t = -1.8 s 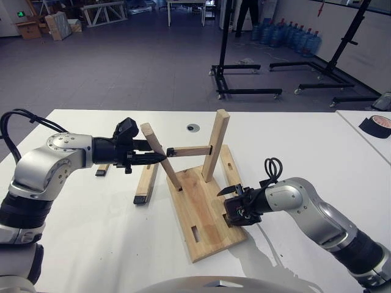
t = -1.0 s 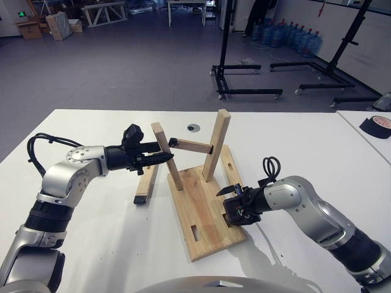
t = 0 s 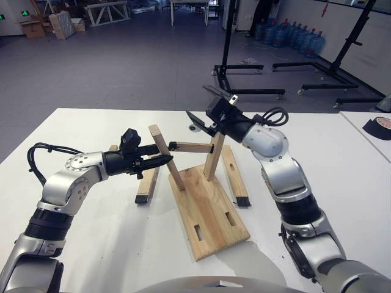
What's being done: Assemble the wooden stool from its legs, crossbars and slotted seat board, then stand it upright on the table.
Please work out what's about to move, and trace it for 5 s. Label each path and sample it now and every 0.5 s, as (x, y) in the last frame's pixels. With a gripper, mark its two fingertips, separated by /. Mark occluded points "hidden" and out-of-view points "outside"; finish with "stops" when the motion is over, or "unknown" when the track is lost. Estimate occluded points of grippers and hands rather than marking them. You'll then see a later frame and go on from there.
slotted wooden seat board: (208, 209) (208, 209) (206, 215) (206, 217) (208, 218) (208, 218) (209, 218) (209, 217) (211, 216) (215, 224) (219, 225)
wooden stool leg: (167, 157) (167, 157) (165, 161) (164, 163) (164, 165) (166, 165) (167, 163) (169, 161) (170, 161) (175, 168) (178, 169)
wooden stool leg: (217, 144) (218, 144) (217, 148) (217, 150) (217, 151) (218, 151) (220, 150) (221, 150) (223, 149) (231, 158) (235, 160)
short wooden crossbar: (191, 147) (192, 149) (190, 154) (190, 155) (190, 156) (191, 156) (193, 155) (195, 154) (196, 153) (203, 162) (207, 164)
left gripper: (173, 157)/(166, 148) (173, 158)/(166, 148) (171, 161)/(164, 151) (170, 163)/(163, 154) (171, 165)/(163, 155) (172, 165)/(164, 155) (173, 163)/(166, 153) (175, 161)/(168, 151) (176, 161)/(169, 151) (181, 169)/(173, 157) (184, 170)/(177, 159)
right gripper: (202, 86)/(186, 111) (172, 112)/(167, 136) (180, 119)/(177, 144) (181, 122)/(179, 147) (191, 124)/(187, 148) (194, 123)/(189, 147) (186, 120)/(181, 145) (178, 118)/(173, 143) (171, 86)/(168, 115) (177, 115)/(178, 142) (185, 131)/(186, 156)

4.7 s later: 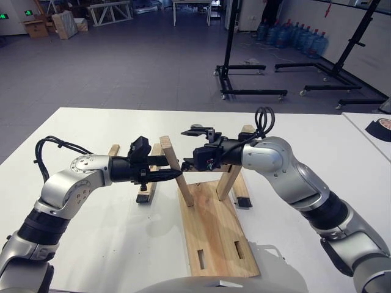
slotted wooden seat board: (217, 228) (220, 223) (222, 219) (219, 205) (219, 206) (220, 211) (221, 216) (223, 220) (222, 219) (220, 215) (222, 218)
wooden stool leg: (177, 171) (179, 168) (181, 164) (177, 156) (177, 156) (179, 159) (181, 161) stops
wooden stool leg: (235, 163) (235, 157) (235, 151) (224, 140) (226, 141) (230, 146) (235, 149) (239, 153) (238, 152) (234, 148) (238, 151)
short wooden crossbar: (206, 167) (207, 162) (208, 157) (202, 148) (202, 148) (205, 153) (208, 156) (211, 158) (210, 157) (207, 154) (209, 157)
left gripper: (183, 173)/(175, 161) (185, 168)/(178, 157) (188, 164)/(180, 154) (185, 156)/(176, 147) (184, 156)/(176, 146) (186, 160)/(179, 150) (188, 161)/(181, 151) (190, 163)/(183, 153) (189, 162)/(182, 152) (187, 160)/(180, 149) (189, 162)/(182, 152)
right gripper: (181, 134)/(183, 159) (188, 129)/(188, 154) (194, 125)/(193, 148) (196, 100)/(186, 124) (190, 103)/(184, 129) (193, 148)/(193, 171) (196, 150)/(196, 169) (199, 152)/(199, 168) (198, 149)/(199, 164) (196, 144)/(198, 160) (198, 147)/(200, 163)

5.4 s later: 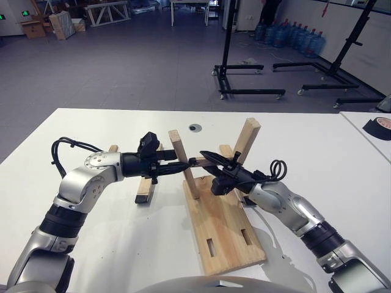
slotted wooden seat board: (223, 222) (223, 223) (223, 224) (223, 223) (224, 222) (223, 217) (220, 210) (218, 203) (218, 206) (218, 209) (214, 209)
wooden stool leg: (185, 164) (185, 164) (185, 165) (185, 164) (185, 163) (184, 160) (182, 156) (179, 152) (180, 154) (180, 154) (179, 151)
wooden stool leg: (241, 155) (241, 156) (241, 156) (241, 156) (242, 155) (238, 151) (233, 145) (227, 139) (229, 142) (229, 145) (226, 145)
short wooden crossbar: (211, 161) (212, 163) (212, 164) (212, 164) (212, 163) (210, 159) (207, 154) (205, 148) (206, 151) (206, 153) (203, 151)
left gripper: (190, 165)/(184, 154) (190, 165)/(184, 154) (190, 165)/(184, 154) (191, 165)/(185, 154) (192, 164)/(185, 153) (191, 160)/(184, 150) (189, 156)/(182, 146) (187, 152)/(179, 143) (187, 154)/(180, 144) (188, 155)/(181, 145) (194, 148)/(185, 136)
right gripper: (200, 152)/(202, 167) (199, 155)/(201, 170) (198, 157)/(200, 172) (200, 158)/(202, 175) (205, 157)/(211, 179) (214, 145)/(212, 164) (224, 124)/(210, 137) (234, 104)/(208, 110) (236, 107)/(210, 115) (234, 102)/(211, 120) (230, 100)/(210, 120)

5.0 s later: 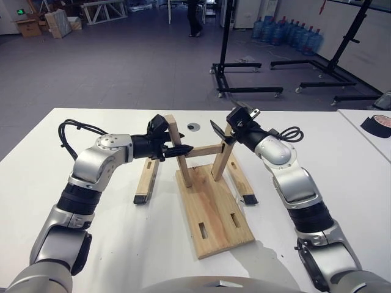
slotted wooden seat board: (214, 209) (214, 206) (202, 200) stops
wooden stool leg: (179, 151) (177, 150) (177, 142) stops
short wooden crossbar: hidden hidden (107, 160) (107, 160) (107, 160) (107, 143) (123, 121) (193, 124) (202, 126) (227, 126) (247, 131)
left gripper: (194, 148)/(185, 136) (189, 154)/(178, 137) (175, 151)/(164, 133) (142, 145)/(124, 135) (118, 163)/(98, 161) (114, 147)/(99, 147) (127, 128)/(116, 126) (190, 136)/(182, 126) (193, 139)/(185, 129) (191, 144)/(179, 131) (182, 144)/(167, 131)
right gripper: (230, 100)/(210, 120) (229, 96)/(206, 115) (248, 68)/(220, 89) (219, 124)/(208, 142) (202, 148)/(190, 160) (205, 143)/(193, 154) (211, 129)/(199, 136) (203, 110)/(200, 108) (200, 118)/(196, 115) (232, 114)/(226, 112) (256, 117)/(250, 115)

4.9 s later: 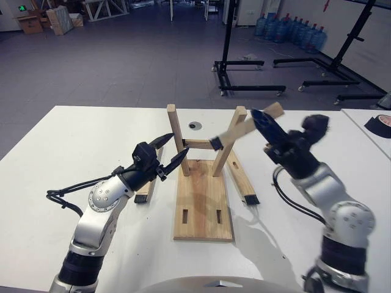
wooden stool leg: (240, 174) (240, 174) (240, 174) (243, 173) (244, 173) (245, 171) (249, 172) (256, 177) stops
short wooden crossbar: (247, 126) (247, 147) (245, 151) (249, 151) (253, 150) (249, 149) (247, 150) (257, 156) (254, 154) stops
left gripper: (189, 147)/(174, 133) (157, 131)/(141, 124) (158, 131)/(141, 125) (159, 139)/(144, 132) (160, 138)/(144, 132) (159, 131)/(143, 125) (159, 132)/(143, 128) (156, 138)/(141, 133) (159, 140)/(143, 136) stops
right gripper: (257, 112)/(251, 109) (252, 137)/(245, 136) (250, 140)/(243, 139) (255, 142)/(248, 140) (259, 141)/(252, 139) (253, 140)/(247, 139) (250, 142)/(241, 142) (260, 146)/(251, 148) (256, 145)/(247, 147) (260, 125)/(249, 128) (265, 105)/(250, 110)

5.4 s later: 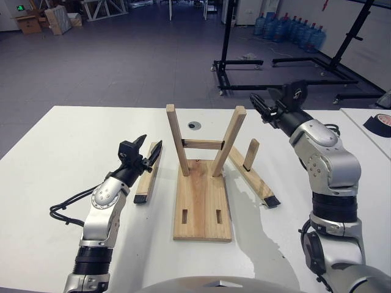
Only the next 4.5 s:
wooden stool leg: (254, 176) (252, 174) (250, 172) (250, 173) (258, 130) (250, 99) (188, 151) (186, 170) (186, 171) (186, 167)
short wooden crossbar: (251, 155) (250, 153) (249, 152) (249, 153) (280, 113) (297, 84) (238, 126) (228, 142) (227, 142) (230, 136)
left gripper: (162, 140)/(147, 134) (156, 143)/(141, 138) (153, 146)/(137, 142) (161, 151)/(146, 144) (163, 141)/(149, 135) (168, 136)/(157, 129) (182, 156)/(174, 145) (183, 160)/(166, 154) stops
right gripper: (268, 89)/(250, 95) (283, 109)/(265, 111) (290, 132)/(271, 132) (266, 166)/(248, 172) (268, 140)/(252, 143) (262, 117)/(250, 121) (209, 161)/(203, 180) (206, 175)/(202, 194) (208, 175)/(204, 195) (213, 174)/(213, 197)

